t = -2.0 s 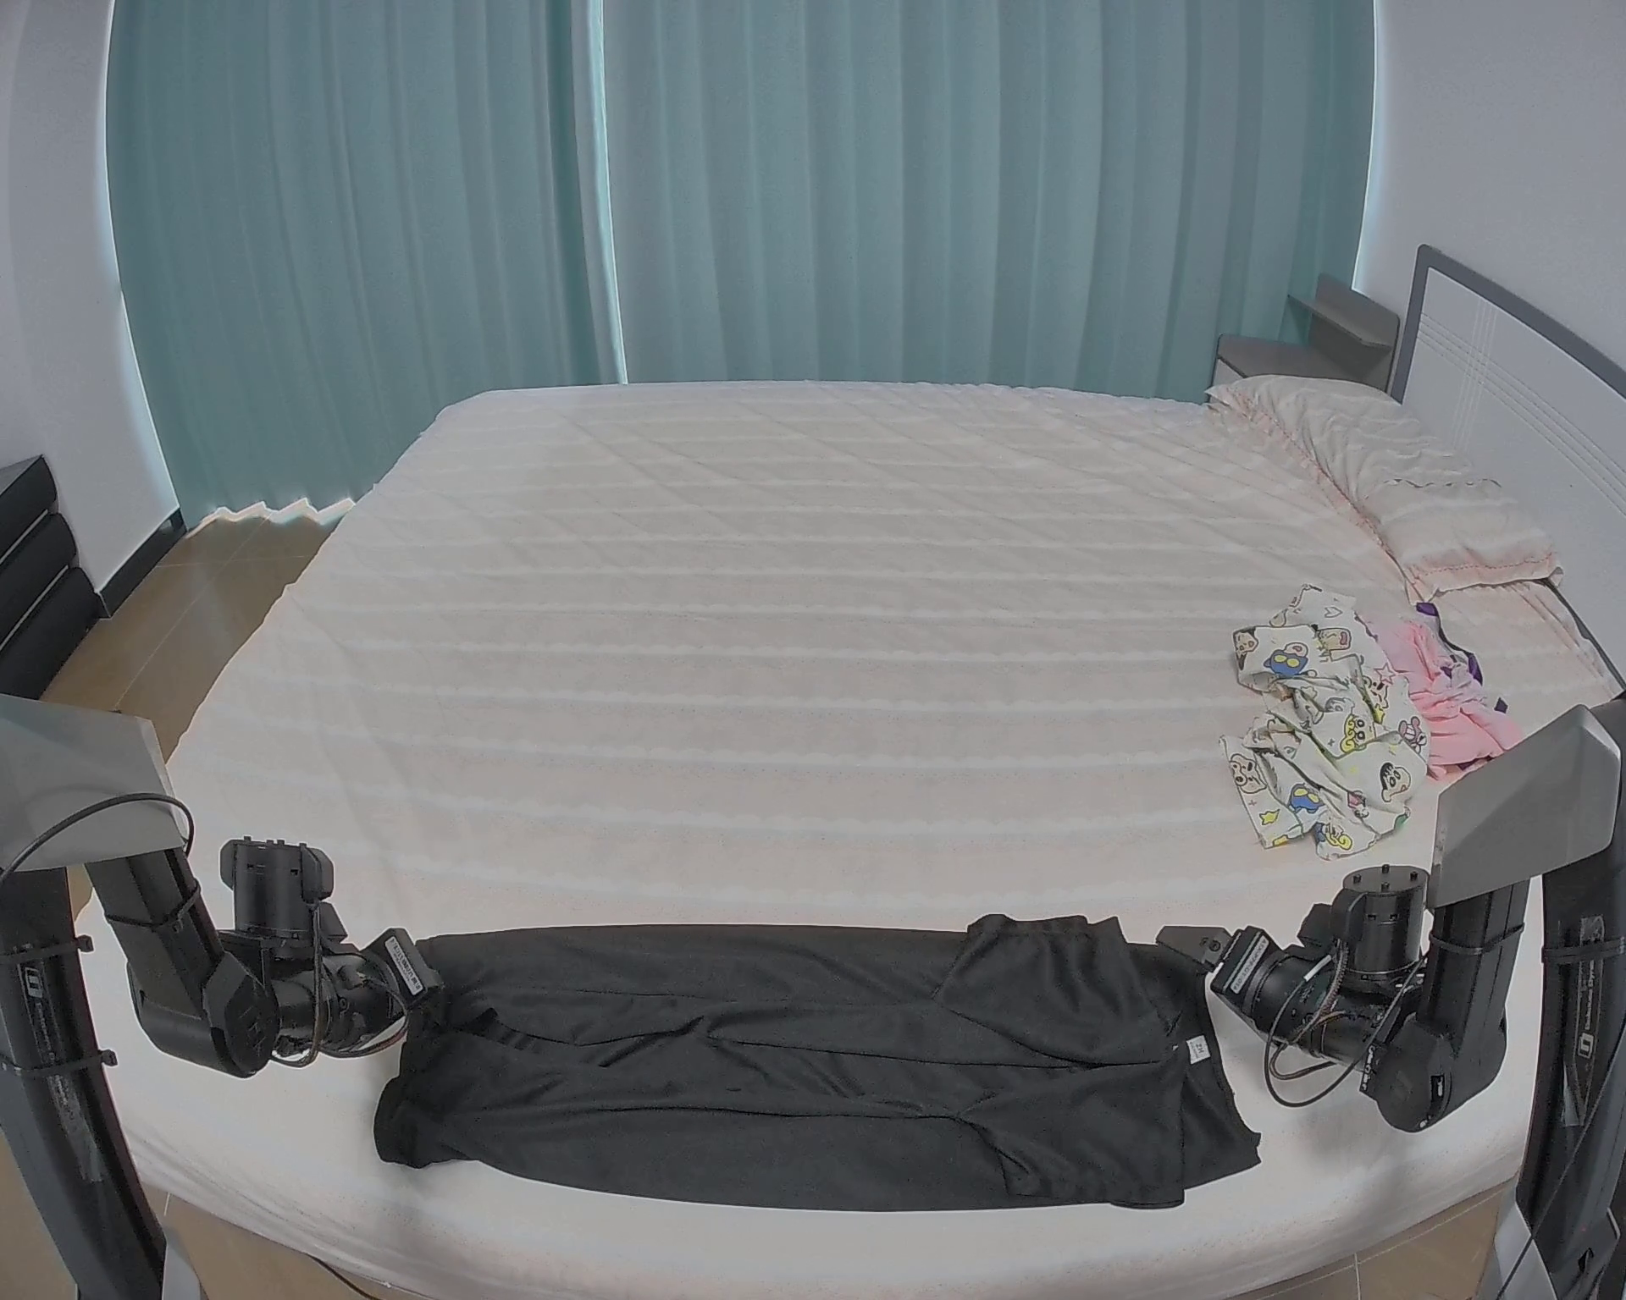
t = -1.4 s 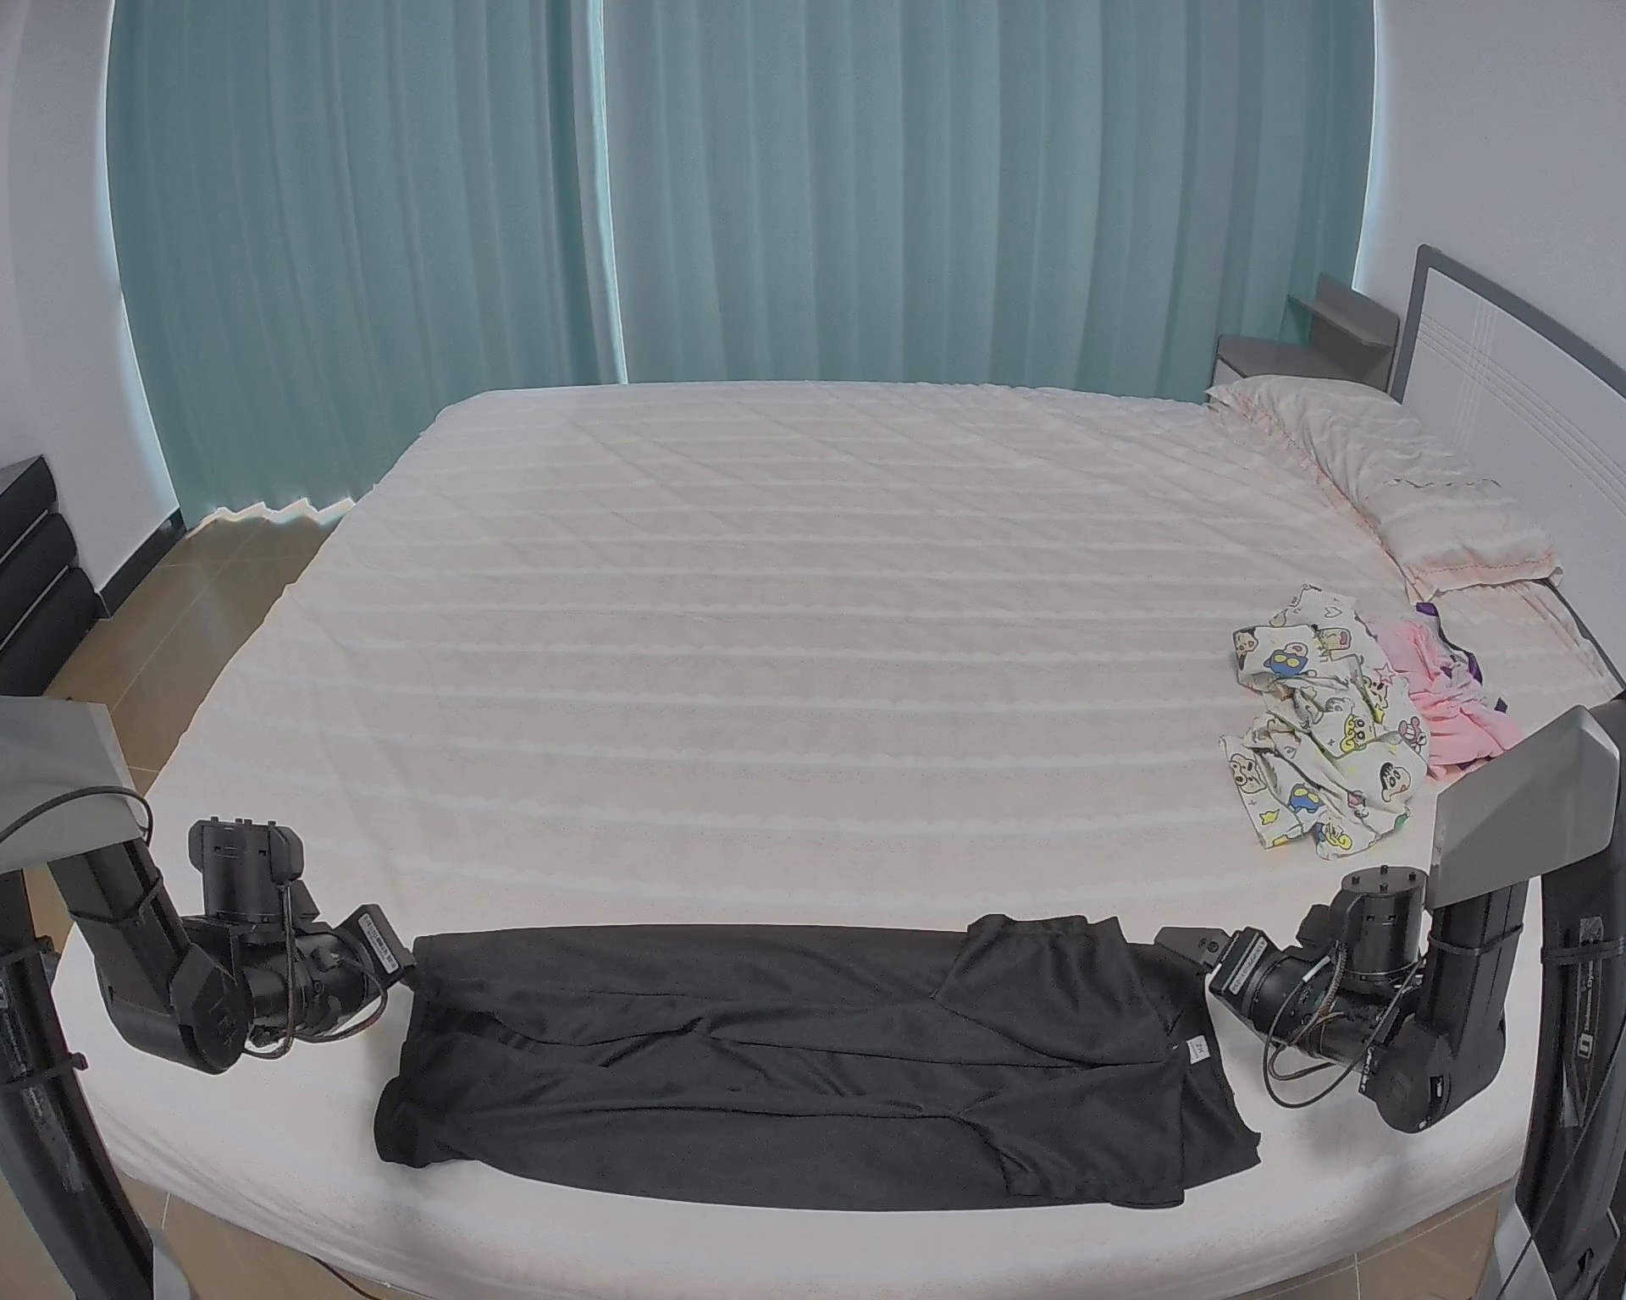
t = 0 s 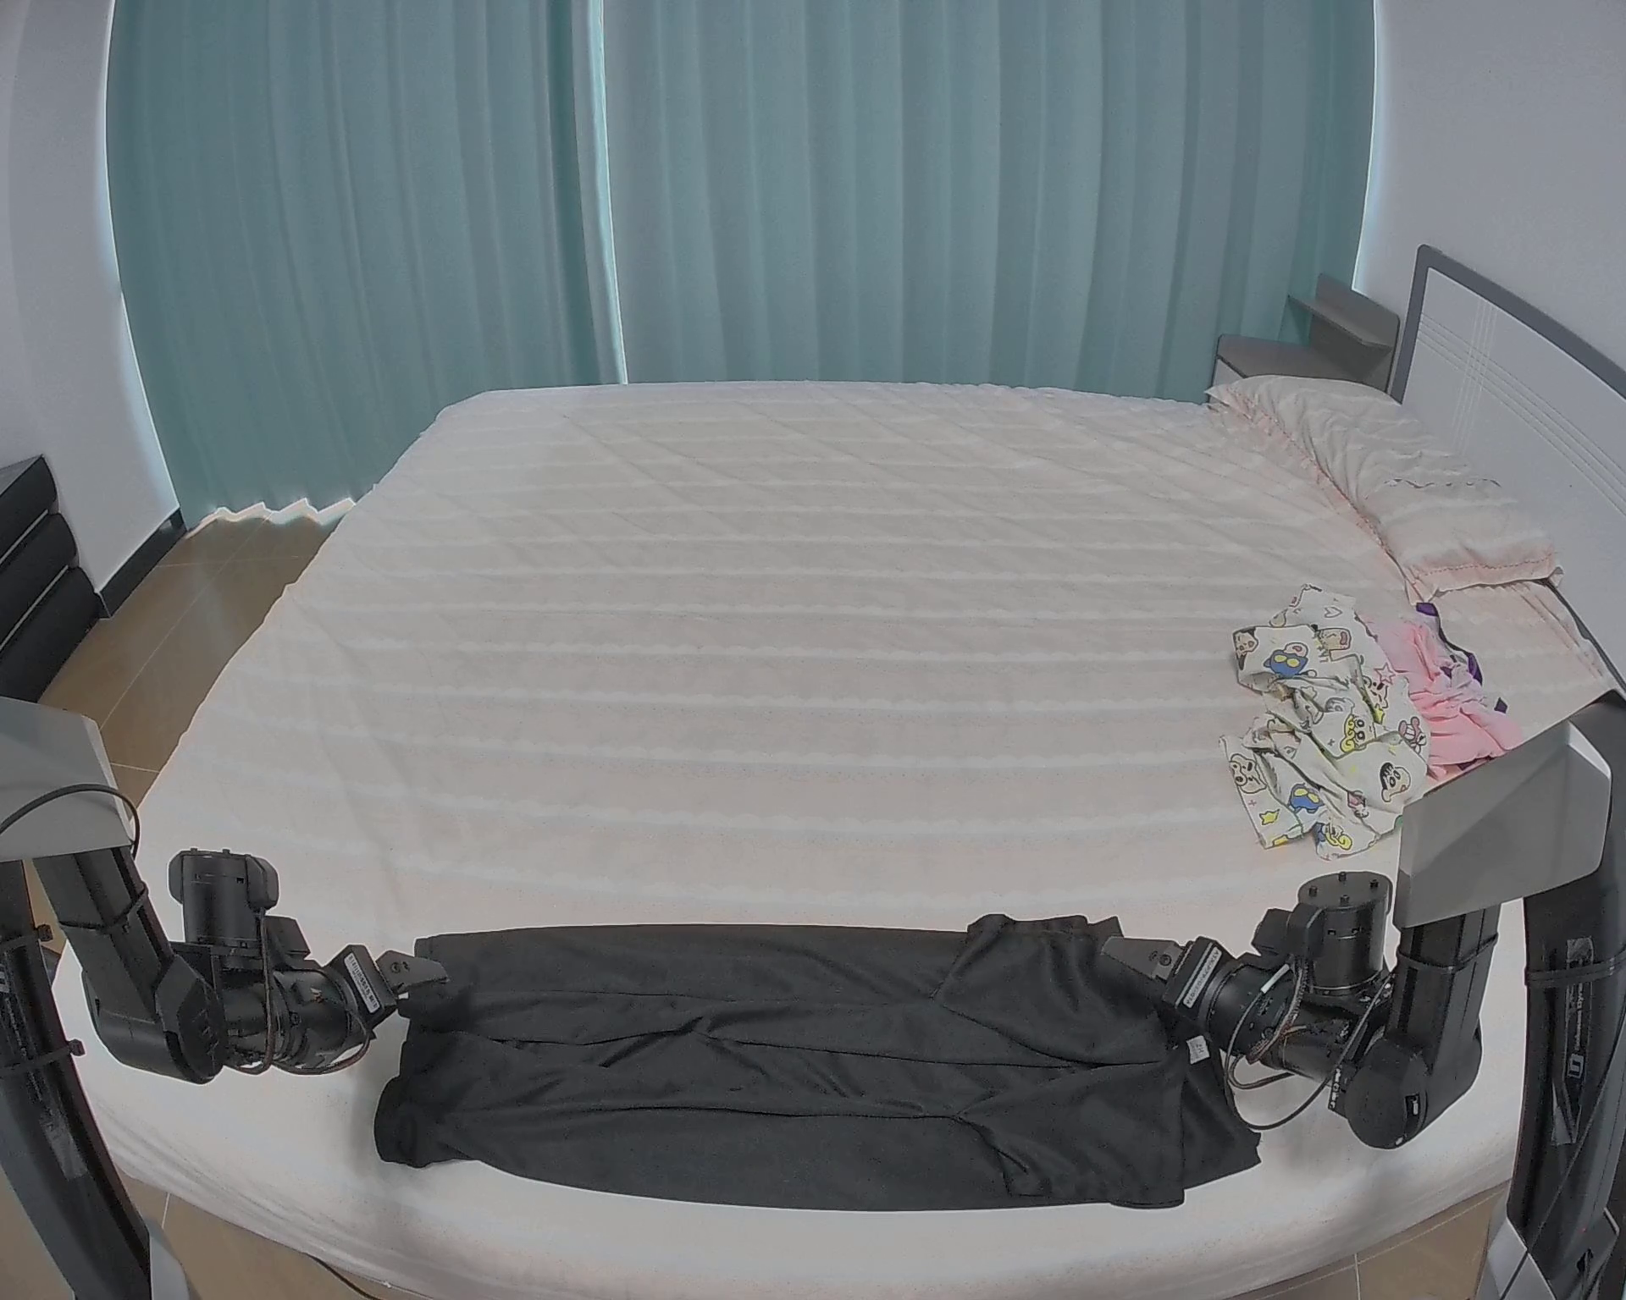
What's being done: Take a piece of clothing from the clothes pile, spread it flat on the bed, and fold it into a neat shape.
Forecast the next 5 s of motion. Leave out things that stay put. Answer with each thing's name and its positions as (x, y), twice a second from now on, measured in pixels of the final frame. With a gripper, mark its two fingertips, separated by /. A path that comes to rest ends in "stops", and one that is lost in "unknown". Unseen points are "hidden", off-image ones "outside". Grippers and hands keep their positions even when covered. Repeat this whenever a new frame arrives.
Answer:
robot's left gripper: (371, 1030)/(441, 974) (368, 1030)/(437, 973) (368, 1032)/(437, 975) (363, 1029)/(431, 971) (363, 1029)/(430, 970) (363, 1028)/(431, 970) (365, 1018)/(427, 952) (380, 949)/(443, 884) (414, 957)/(490, 910) (448, 939)/(460, 932) (429, 895)/(433, 892)
robot's right gripper: (1112, 942)/(1173, 992) (1134, 1027)/(1138, 1029) (1167, 1067)/(1172, 1068) (1119, 956)/(1192, 985) (1081, 935)/(1150, 964) (1129, 945)/(1132, 947) (1151, 948)/(1155, 951) (1123, 938)/(1189, 980) (1134, 935)/(1199, 979) (1137, 934)/(1201, 978) (1150, 929)/(1213, 975)

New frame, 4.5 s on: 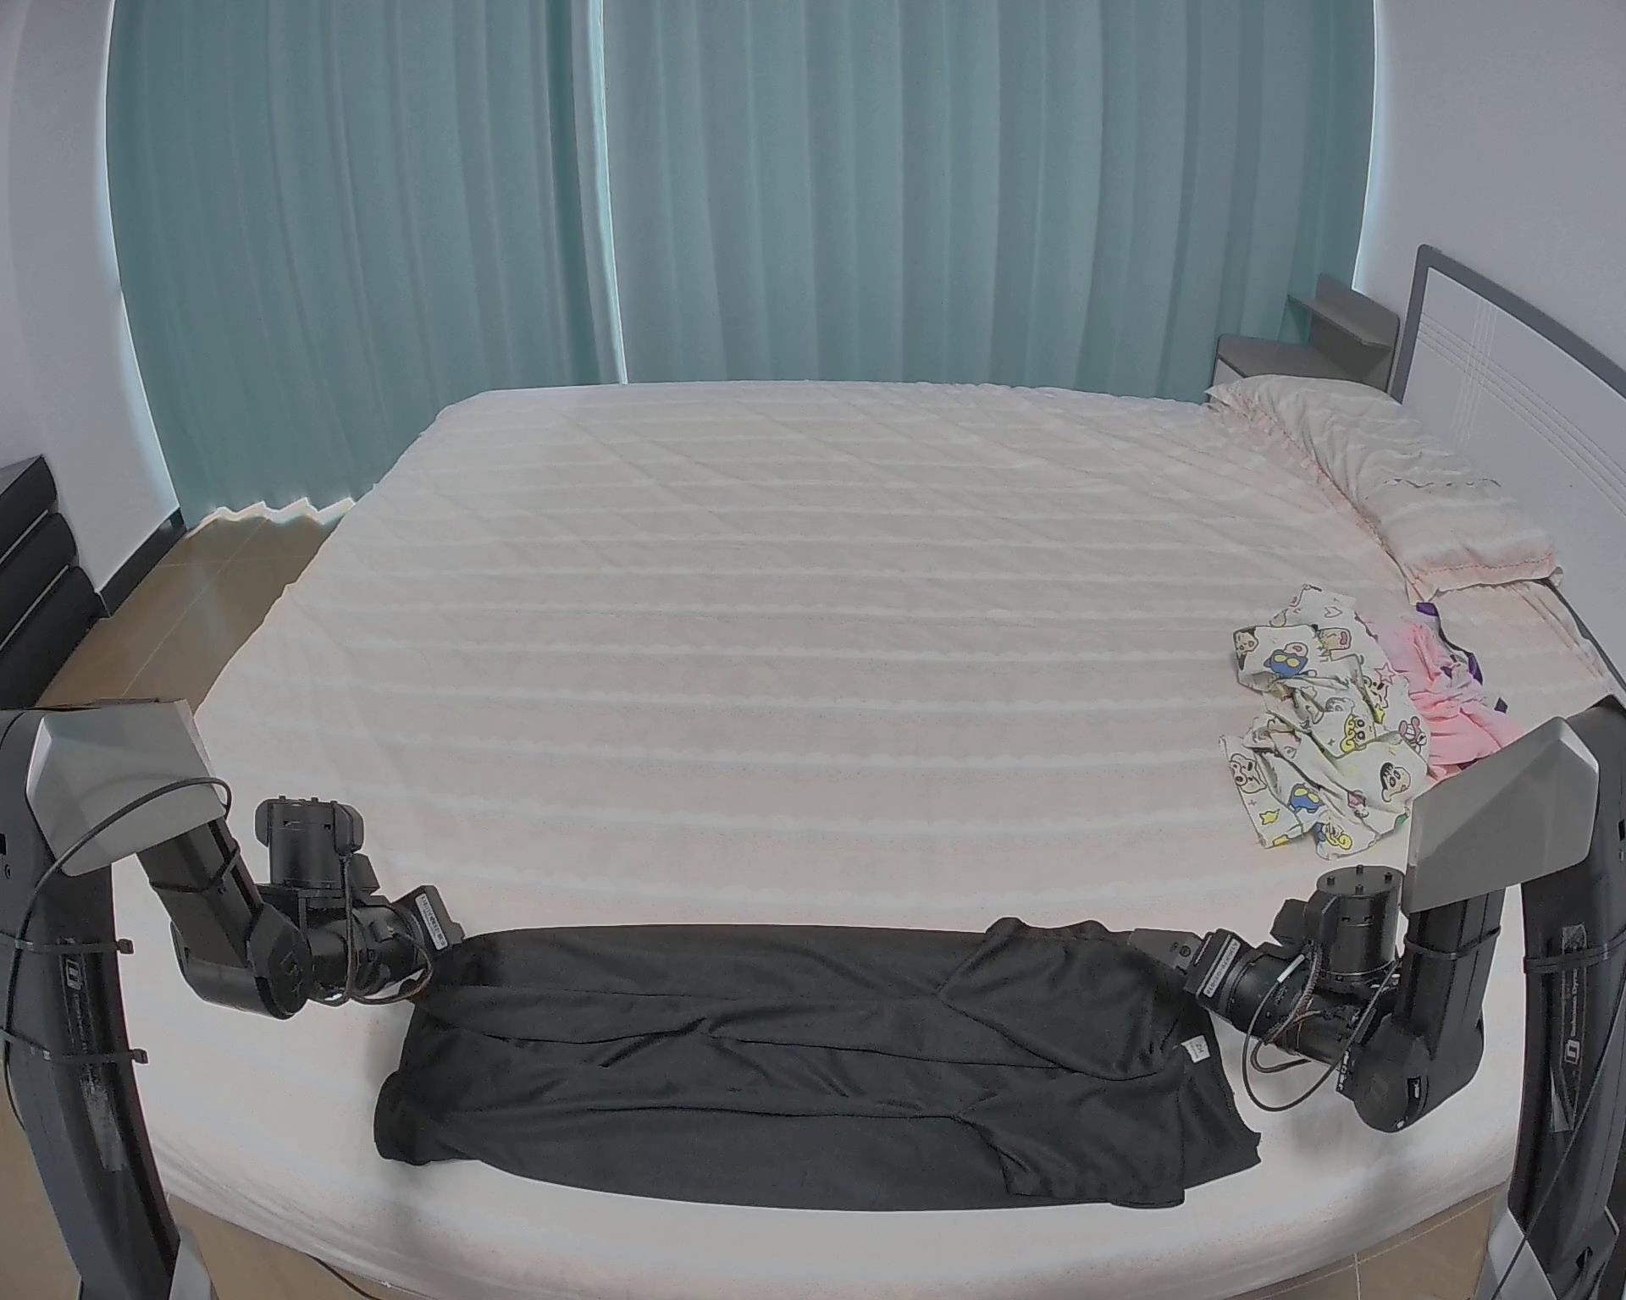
robot's left gripper: (448, 939)/(460, 932) (429, 895)/(433, 892) (422, 890)/(426, 887) (424, 893)/(427, 890) (425, 900)/(429, 897) (429, 911)/(433, 908) (398, 922)/(461, 861) (397, 970)/(468, 925) (396, 983)/(475, 948) (413, 978)/(496, 958) (435, 993)/(510, 973)
robot's right gripper: (1137, 934)/(1201, 978) (1150, 929)/(1213, 975) (1168, 914)/(1228, 962) (1163, 927)/(1193, 948) (1180, 910)/(1183, 912) (1180, 891)/(1184, 894) (1158, 879)/(1215, 924) (1165, 903)/(1223, 948) (1163, 907)/(1221, 952) stops

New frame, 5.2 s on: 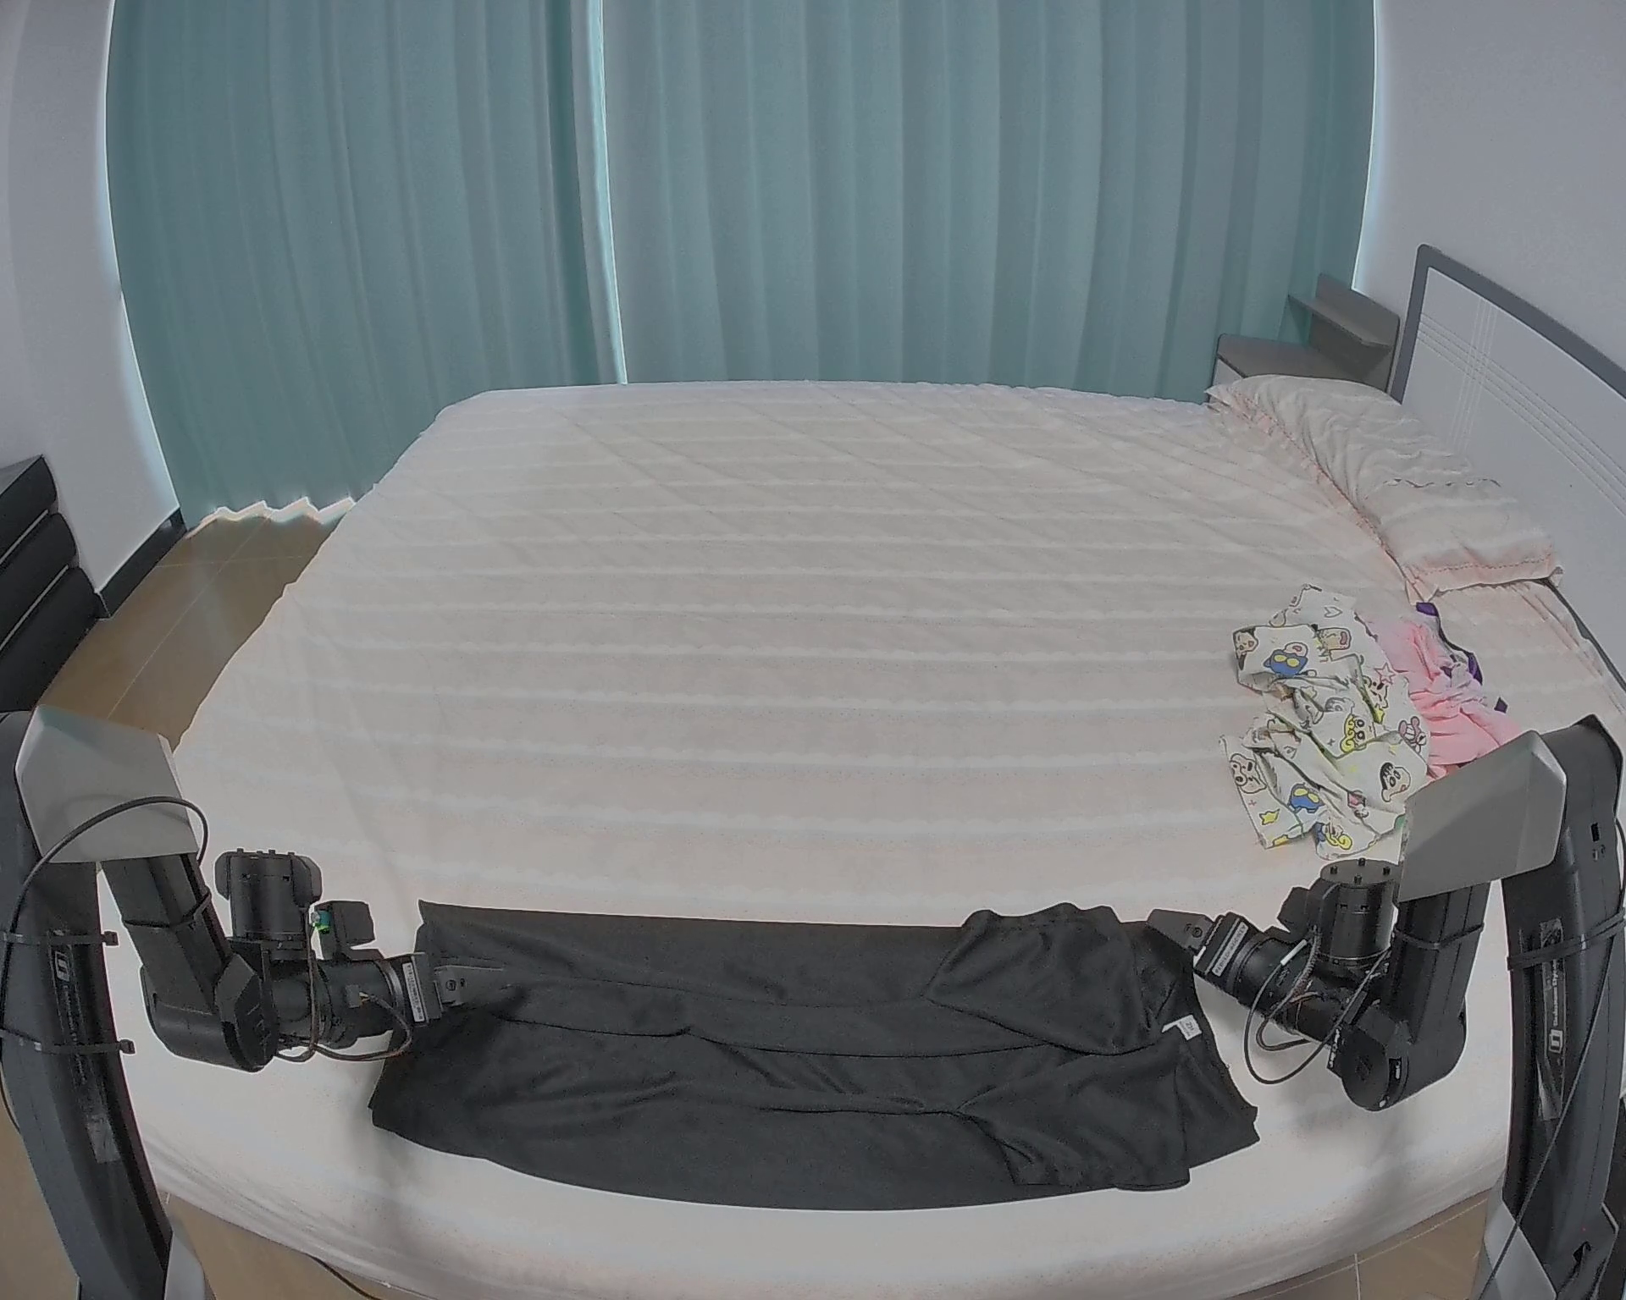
black garment: (805, 1051) (805, 1051) (787, 1052) (769, 1053) (728, 1056) (668, 1056) (654, 1056) (705, 1064) (687, 1070) (650, 1075) (612, 1079)
robot's left gripper: (426, 991)/(501, 976) (428, 998)/(494, 993) (442, 989)/(447, 988) (393, 962)/(398, 961) (335, 941)/(339, 939) (237, 900)/(241, 897) (300, 905)/(306, 902) (490, 951)/(498, 948) (624, 993)/(633, 990) (647, 995)/(657, 992) (678, 999)/(687, 996)

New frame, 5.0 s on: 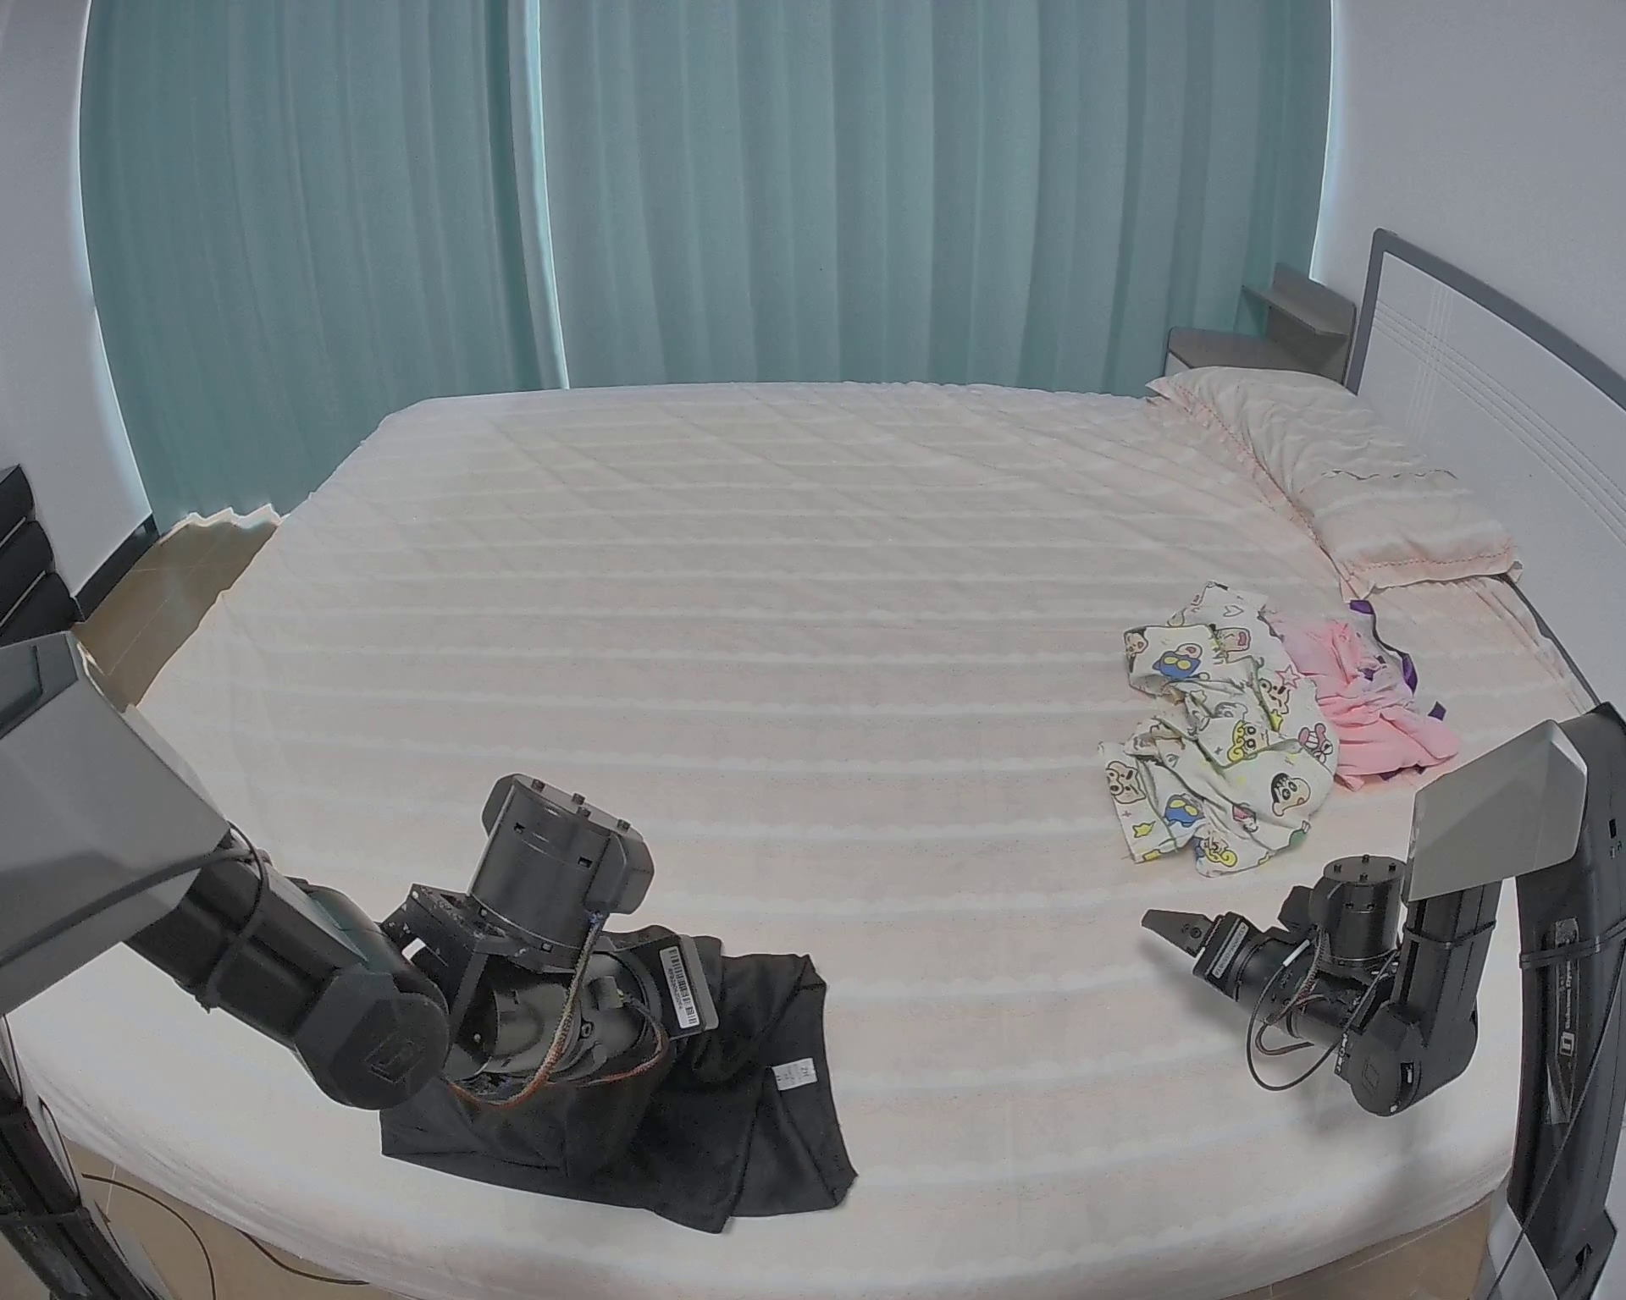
black garment: (612, 1079) (587, 1089) (591, 1089) (598, 1084) (601, 1060) (607, 1040) (675, 1041) (771, 1048) (841, 1056) stops
robot's left gripper: (678, 999)/(687, 996) (661, 1017)/(727, 1000) (676, 981)/(800, 922) (672, 976)/(792, 909) (588, 1031)/(684, 952) (563, 1030)/(644, 942) (495, 994)/(551, 893) (469, 983)/(519, 882) (470, 999)/(524, 902) stops
robot's right gripper: (1150, 915)/(1211, 961) (1148, 918)/(1209, 964) (1146, 920)/(1207, 965) (1145, 926)/(1207, 971) (1141, 931)/(1204, 975) (1122, 932)/(1186, 979) (1059, 930)/(1130, 978) (970, 989)/(1052, 1025) (913, 1038)/(1008, 1040) (938, 1044)/(978, 1037) (996, 1067)/(1002, 1066)

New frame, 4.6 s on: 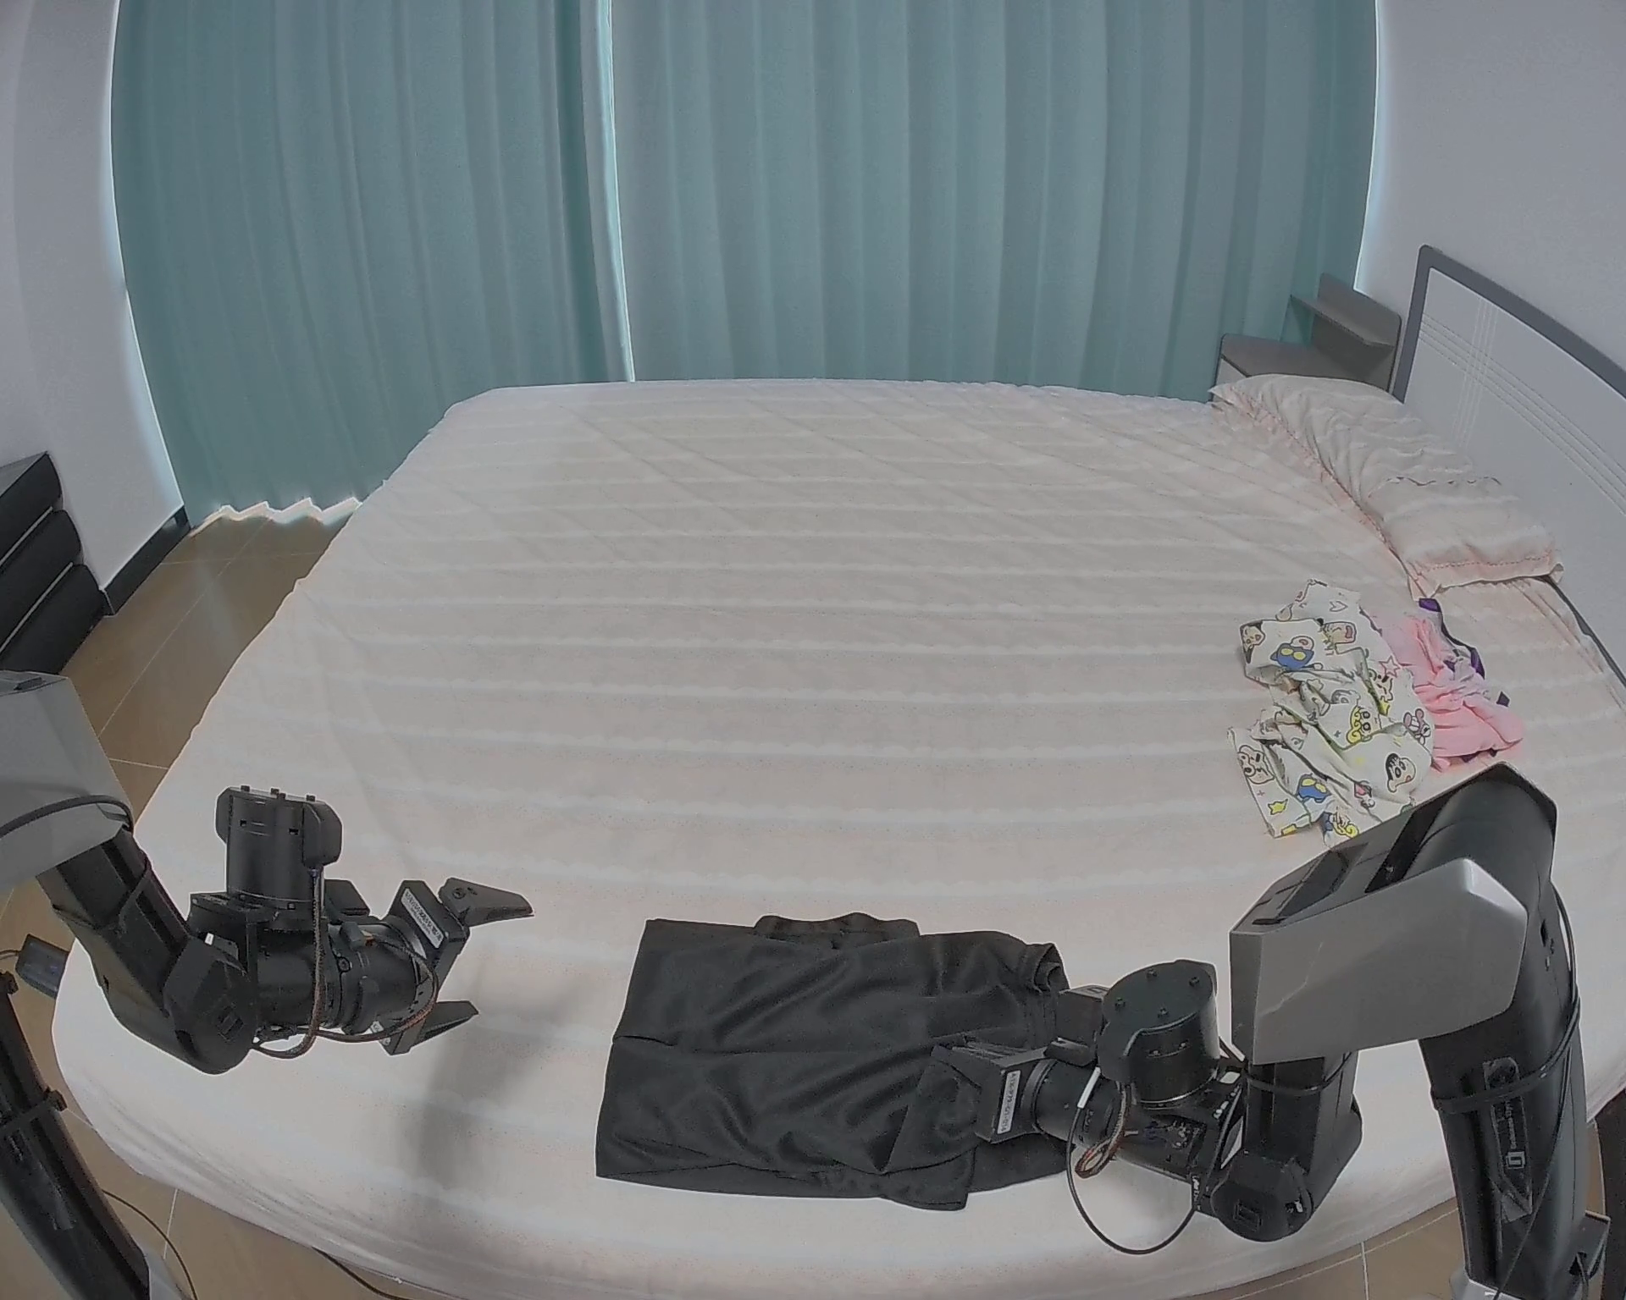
black garment: (841, 1059) (841, 1059) (841, 1059) (841, 1059) (842, 1058) (846, 1054) (849, 1051) (851, 1051) (851, 1047) (851, 1018) (861, 1009)
robot's left gripper: (472, 1006)/(526, 909) (472, 1007)/(527, 911) (472, 1010)/(530, 917) (473, 1011)/(531, 918) (475, 1015)/(533, 923) (476, 1017)/(534, 926) (477, 1018)/(535, 927) (479, 1021)/(538, 930) (489, 1030)/(549, 941) (497, 1043)/(560, 955) (497, 1045)/(561, 958)
robot's right gripper: (958, 1047)/(969, 1045) (1011, 1084)/(1016, 1083) (1044, 1134)/(1070, 1127) (1038, 1037)/(1135, 1029) (997, 937)/(1088, 951) (1020, 934)/(1025, 935) (1050, 911)/(1055, 913) (1021, 900)/(1095, 934) (1015, 993)/(1103, 1013) (981, 1071)/(1073, 1070) (1077, 1094)/(1082, 1094)

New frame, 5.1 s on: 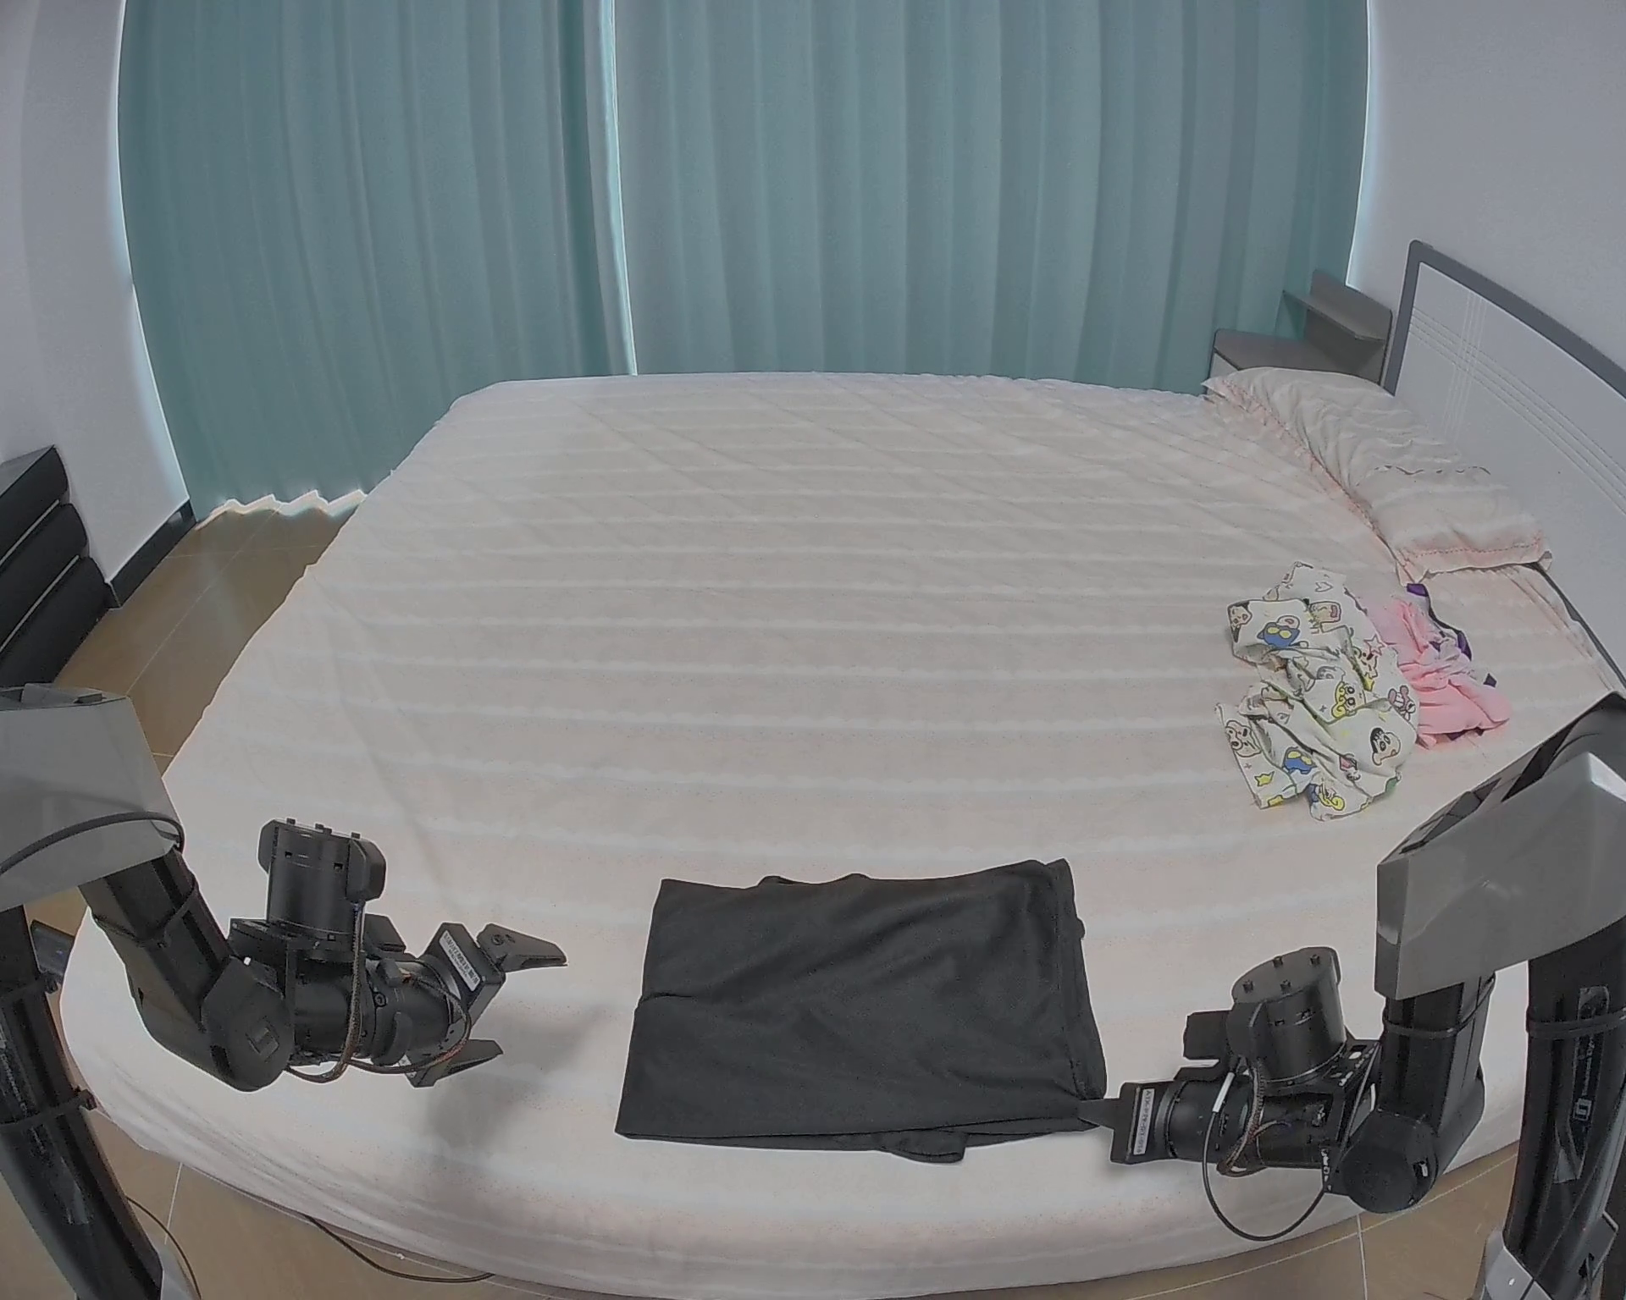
robot's left gripper: (497, 1045)/(561, 958) (497, 1046)/(560, 959) (499, 1047)/(562, 960) (500, 1048)/(564, 962) (500, 1051)/(566, 965) (501, 1052)/(567, 966) (499, 1051)/(566, 966) (551, 1015)/(634, 957) (600, 1001)/(696, 980) (655, 999)/(753, 983) (689, 1001)/(788, 989)
robot's right gripper: (1084, 1103)/(1089, 1103) (1096, 1134)/(1105, 1133) (1073, 1036)/(1166, 1024) (1035, 891)/(1120, 909) (1047, 868)/(1053, 870) (1051, 859)/(1073, 871) (1064, 853)/(1139, 897) (1072, 909)/(1147, 952) (1048, 937)/(1124, 974) (1026, 952)/(1106, 986) (1026, 952)/(1106, 986)

